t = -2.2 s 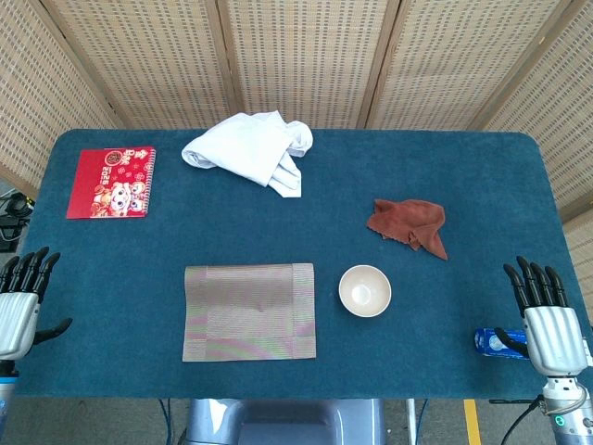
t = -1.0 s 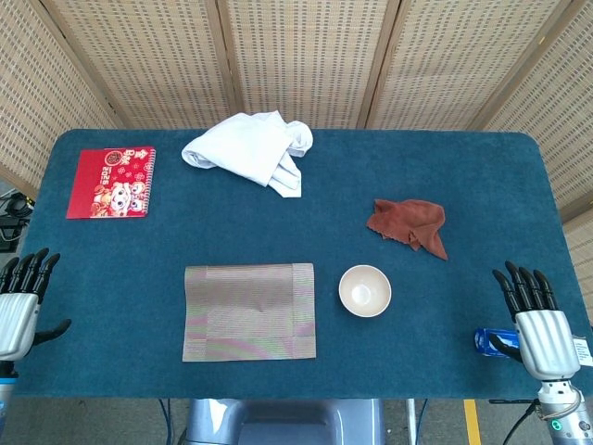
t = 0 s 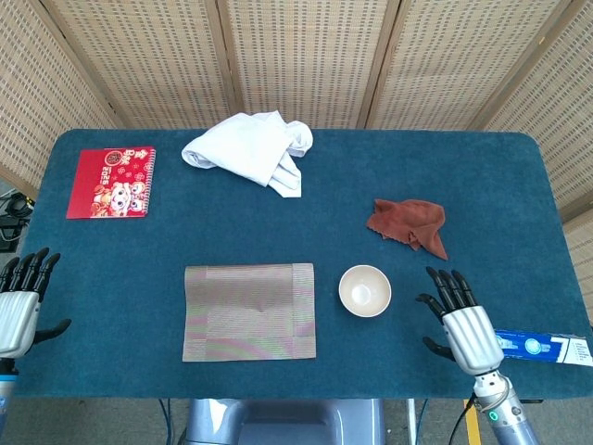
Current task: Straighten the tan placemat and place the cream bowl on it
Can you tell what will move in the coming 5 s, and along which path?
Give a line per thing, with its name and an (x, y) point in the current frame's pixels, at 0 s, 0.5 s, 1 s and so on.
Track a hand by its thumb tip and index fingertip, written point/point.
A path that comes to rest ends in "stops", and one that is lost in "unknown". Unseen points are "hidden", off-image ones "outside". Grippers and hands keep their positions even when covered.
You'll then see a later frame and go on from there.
cream bowl: (365, 291) (365, 291) (365, 291) (365, 291) (362, 290) (393, 273) (450, 256) (458, 257) (453, 261) stops
left robot hand: (69, 321)/(59, 254) (69, 320)/(58, 254) (67, 319)/(56, 252) (67, 319)/(55, 252) (70, 320)/(59, 253) (72, 320)/(62, 254) (75, 321)/(66, 255) (76, 321)/(67, 255) (75, 321)/(67, 255) (80, 322)/(74, 256) (109, 329)/(111, 267)
right robot hand: (424, 339)/(417, 299) (388, 344)/(378, 308) (363, 335)/(353, 304) (357, 324)/(350, 301) (363, 320)/(359, 306) (398, 305)/(394, 292) (449, 288)/(449, 276) (458, 292)/(457, 274) (458, 301)/(457, 269) (470, 312)/(477, 251) (479, 323)/(488, 259)

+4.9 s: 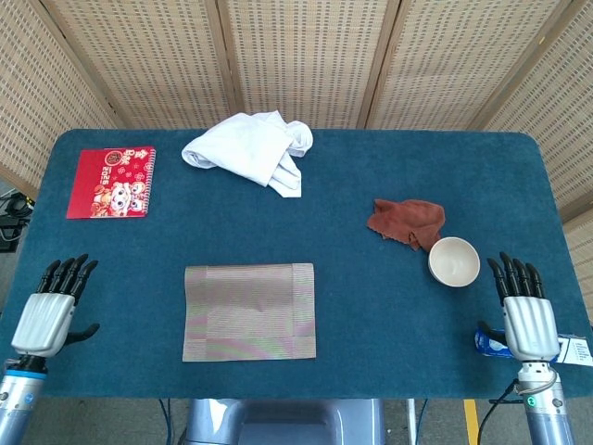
tan placemat: (249, 312) (249, 312) (249, 312) (251, 311) (254, 307) (254, 307) (253, 307) (254, 307) (252, 307) (251, 305) (248, 298)
left robot hand: (98, 324)/(96, 261) (154, 349)/(170, 290) (177, 365)/(202, 312) (186, 359)/(210, 312) (192, 351)/(211, 316) (192, 345)/(203, 326) (190, 345)/(195, 335) (192, 347)/(195, 342) (191, 340)/(194, 336) (189, 301)/(192, 296) (188, 249)/(192, 243)
right robot hand: (480, 323)/(488, 260) (476, 323)/(485, 259) (476, 322)/(486, 259) (477, 321)/(489, 258) (477, 320)/(490, 257) (476, 320)/(489, 257) (476, 321)/(489, 257) (475, 322)/(488, 258) (474, 323)/(486, 258) (477, 320)/(491, 257) (484, 315)/(500, 252)

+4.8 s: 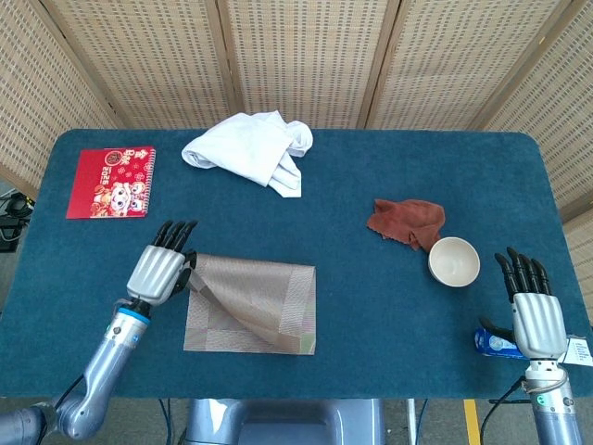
tan placemat: (250, 304) (244, 289) (251, 268) (252, 273) stops
left robot hand: (189, 272)/(193, 266) (187, 214)/(190, 209) (183, 200)/(187, 171) (156, 229)/(155, 177) (107, 278)/(94, 224) (85, 289)/(66, 234) (70, 294)/(47, 239) (67, 291)/(43, 236) (67, 290)/(42, 235) stops
right robot hand: (481, 318)/(496, 255) (488, 311)/(506, 248) (488, 311)/(506, 248) (477, 320)/(488, 256) (443, 337)/(442, 274) (382, 350)/(371, 292) (336, 359)/(319, 307) (316, 358)/(302, 313) (310, 349)/(301, 313) (310, 347)/(304, 327) (311, 346)/(308, 334)

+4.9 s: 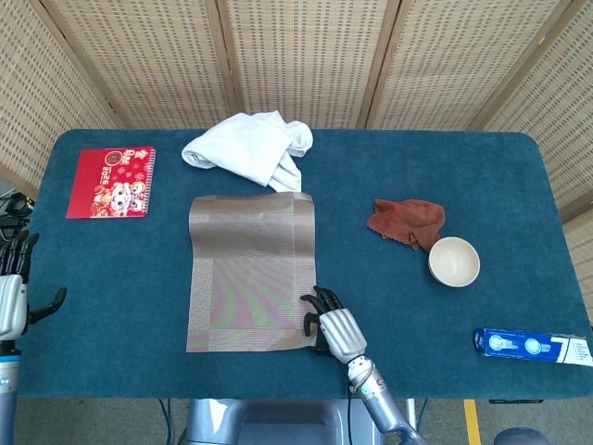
tan placemat: (252, 273) (253, 273) (285, 277) (318, 279) (342, 269) (356, 268) stops
left robot hand: (65, 288)/(38, 235) (65, 288)/(38, 235) (69, 289)/(44, 235) (73, 290)/(49, 235) (74, 290)/(51, 235) (79, 290)/(59, 235) (101, 284)/(85, 224) (154, 269)/(155, 209) (213, 256)/(234, 201) (233, 266)/(256, 216) (250, 266)/(272, 222)
right robot hand: (310, 347)/(308, 335) (311, 345)/(309, 334) (361, 319)/(362, 310) (409, 293)/(412, 285) (432, 262)/(436, 255) (465, 266)/(480, 227) (493, 283)/(520, 222) (505, 285)/(539, 225) (511, 283)/(550, 222) (511, 282)/(552, 221) (506, 278)/(545, 219)

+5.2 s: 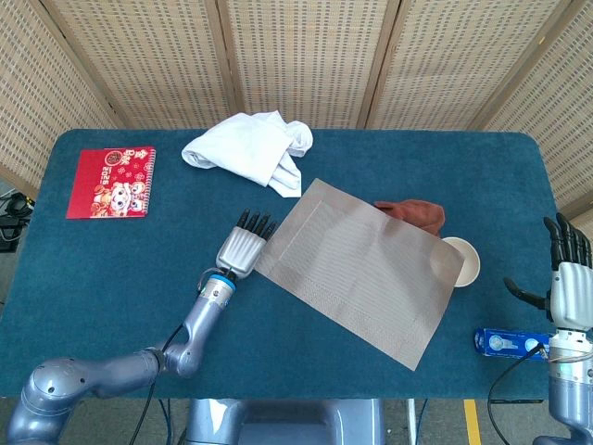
tan placemat: (359, 270) (360, 270) (362, 270) (358, 272) (340, 277) (316, 288) (301, 298) (296, 301) stops
left robot hand: (256, 265)/(276, 222) (268, 265)/(287, 222) (275, 259)/(284, 238) (271, 257)/(276, 243) (250, 267)/(254, 254) (225, 299)/(230, 287) (213, 330)/(223, 312) (193, 348)/(219, 299) (165, 339)/(180, 286) (135, 320)/(137, 263) (130, 315)/(130, 258)
right robot hand: (505, 279)/(545, 219) (505, 279)/(545, 219) (502, 280)/(543, 220) (501, 281)/(540, 220) (494, 286)/(530, 224) (485, 293)/(517, 230) (479, 299)/(510, 235) (476, 300)/(505, 238) (470, 299)/(491, 239) (461, 288)/(467, 242) (458, 292)/(464, 255)

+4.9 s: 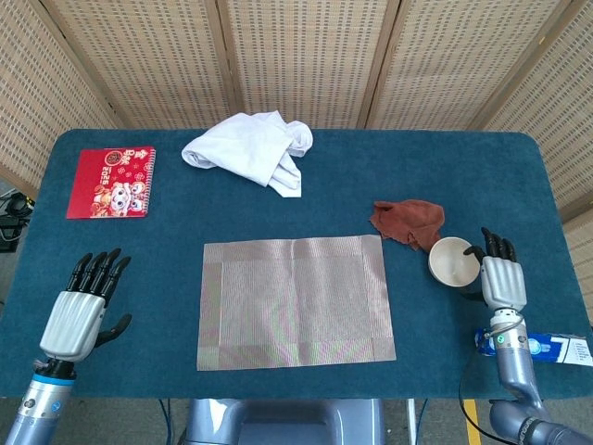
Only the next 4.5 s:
cream bowl: (454, 261) (453, 261) (446, 260) (432, 260) (421, 262) (393, 265) (341, 276) (315, 288) (309, 292) (316, 288)
left robot hand: (130, 315)/(130, 258) (131, 315)/(131, 258) (132, 315)/(132, 257) (132, 315)/(130, 257) (131, 316)/(129, 258) (130, 316)/(128, 257) (128, 316)/(124, 257) (123, 314)/(118, 255) stops
right robot hand: (460, 293)/(465, 253) (454, 291)/(458, 262) (446, 288)/(450, 269) (433, 287)/(439, 274) (424, 291)/(431, 279) (395, 295)/(404, 283) (343, 304)/(354, 294) (319, 315)/(328, 306) (332, 312)/(326, 266) (370, 304)/(368, 253)

